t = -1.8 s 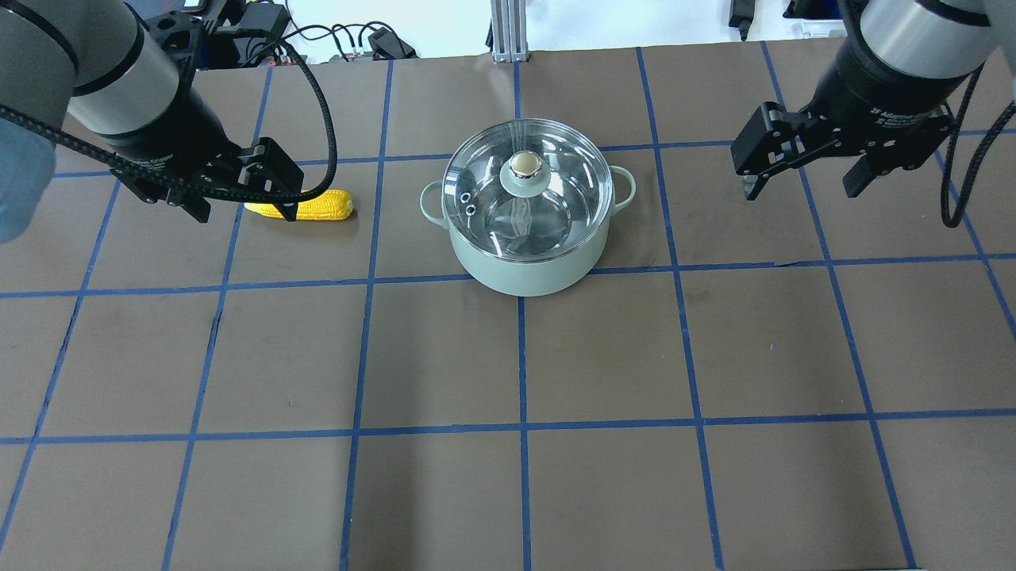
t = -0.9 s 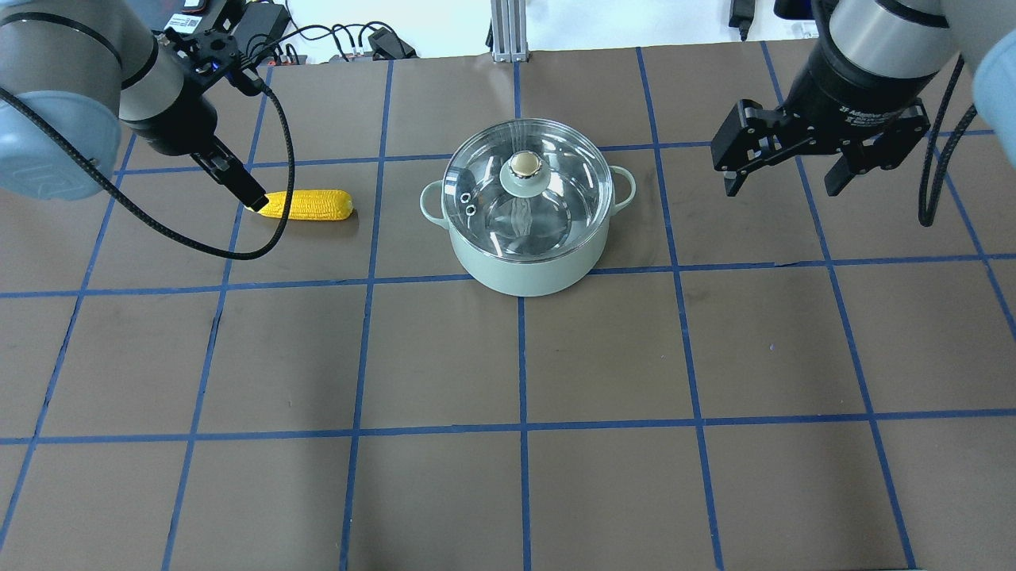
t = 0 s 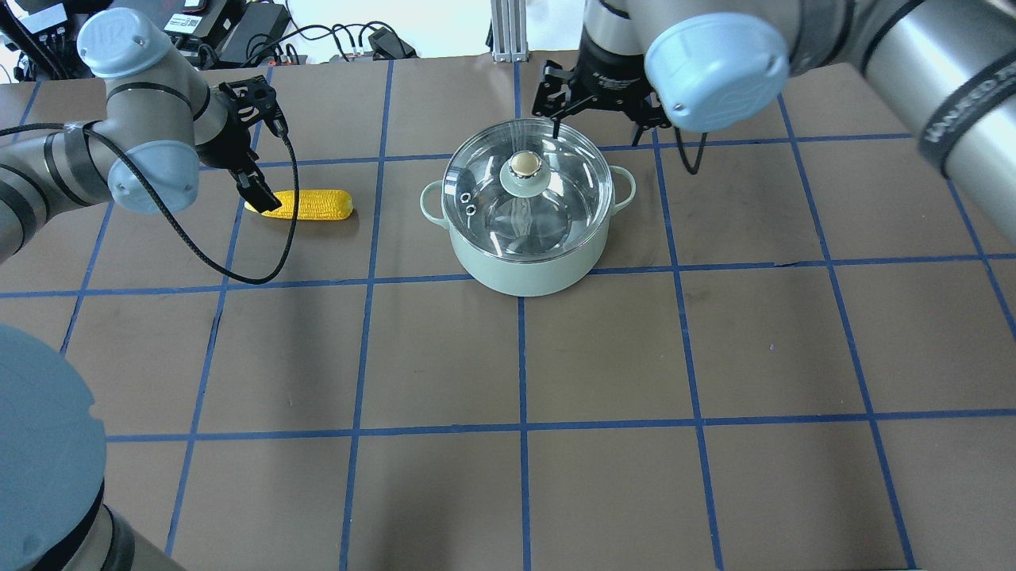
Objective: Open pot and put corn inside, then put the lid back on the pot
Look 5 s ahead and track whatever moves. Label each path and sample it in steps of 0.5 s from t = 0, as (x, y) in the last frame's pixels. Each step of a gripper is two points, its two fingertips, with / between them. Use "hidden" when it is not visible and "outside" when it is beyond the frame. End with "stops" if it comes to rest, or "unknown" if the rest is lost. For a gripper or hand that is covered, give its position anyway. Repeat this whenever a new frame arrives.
yellow corn cob: (303, 205) (303, 205) (303, 205) (303, 204) (295, 187) (287, 170) (287, 156) (301, 143) (380, 146) (461, 152) (496, 161)
glass pot lid: (527, 187) (527, 187) (527, 187) (527, 187) (526, 187) (524, 187) (531, 182) (551, 173) (653, 175) (753, 182) (764, 191)
robot's left gripper: (253, 162)/(275, 205) (269, 169)/(286, 212) (276, 170)/(287, 215) (288, 183)/(298, 226) (293, 196)/(298, 218) (278, 170)/(283, 194) (272, 150)/(277, 170) (292, 137)/(296, 159) (353, 131)/(357, 154) (451, 142)/(454, 166) (486, 153)/(489, 176)
robot's right gripper: (567, 135)/(639, 141) (503, 166)/(567, 176) (505, 172)/(565, 178) (506, 168)/(565, 173) (498, 171)/(555, 175) (501, 174)/(550, 176) (509, 171)/(543, 173) (530, 155)/(567, 156) (630, 143)/(675, 141) (732, 155)/(780, 150) (743, 165)/(791, 160)

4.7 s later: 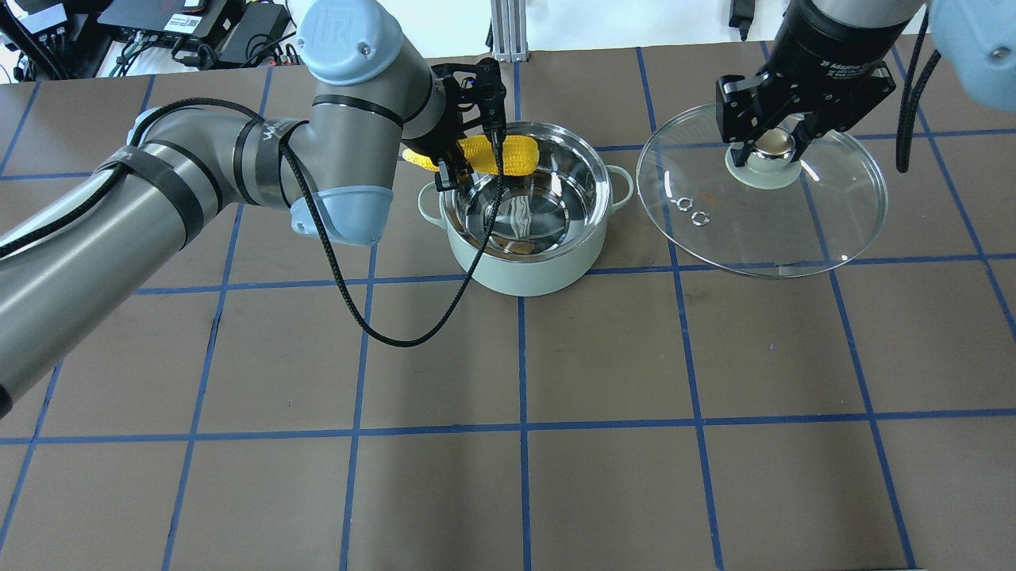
yellow corn cob: (475, 155) (507, 163) (518, 179) (531, 203) stops
glass pot lid: (762, 187) (765, 192) (765, 194) (765, 194) (764, 193) (734, 182) (624, 177) (544, 177) (526, 184) stops
robot's left gripper: (464, 147)/(467, 171) (497, 155)/(501, 178) (507, 174)/(511, 196) (500, 160)/(516, 206) (476, 131)/(503, 185) (405, 119)/(449, 165) (309, 139)/(367, 159) (247, 156)/(316, 162) (239, 163)/(308, 167) (237, 168)/(308, 172) (231, 178)/(305, 173)
robot's right gripper: (741, 160)/(789, 156) (743, 166)/(791, 160) (744, 166)/(792, 161) (744, 166)/(792, 161) (743, 166)/(791, 160) (721, 156)/(767, 152) (607, 145)/(649, 142) (520, 164)/(557, 162) (508, 169)/(543, 167) (509, 175)/(544, 172) (510, 177)/(544, 175)

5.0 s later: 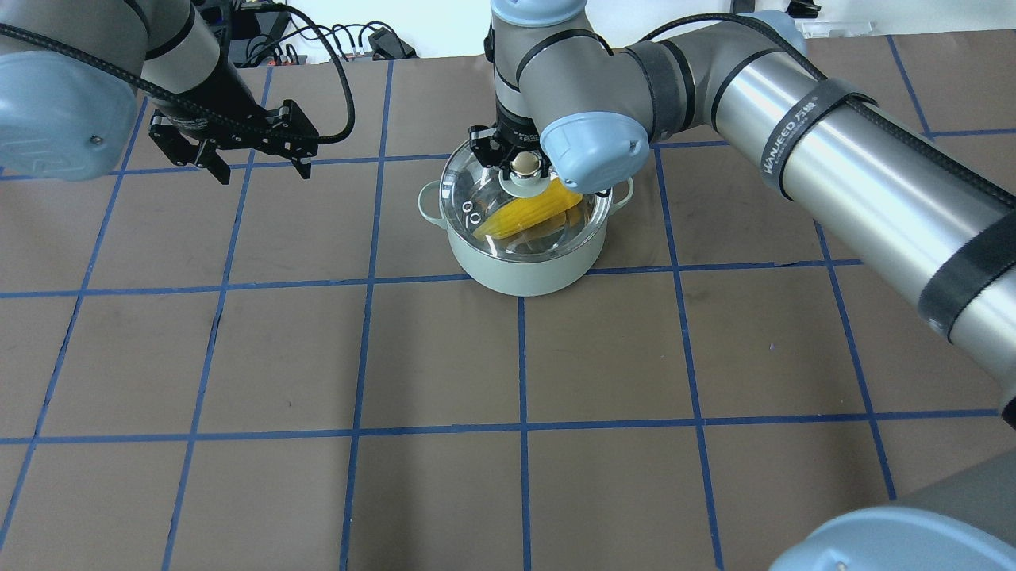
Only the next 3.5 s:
robot's right gripper: (510, 177)/(544, 175) (510, 180)/(544, 177) (508, 174)/(542, 171) (509, 177)/(543, 174) (507, 174)/(557, 169) (554, 141)/(624, 139) (674, 153)/(762, 153) (708, 173)/(802, 171)

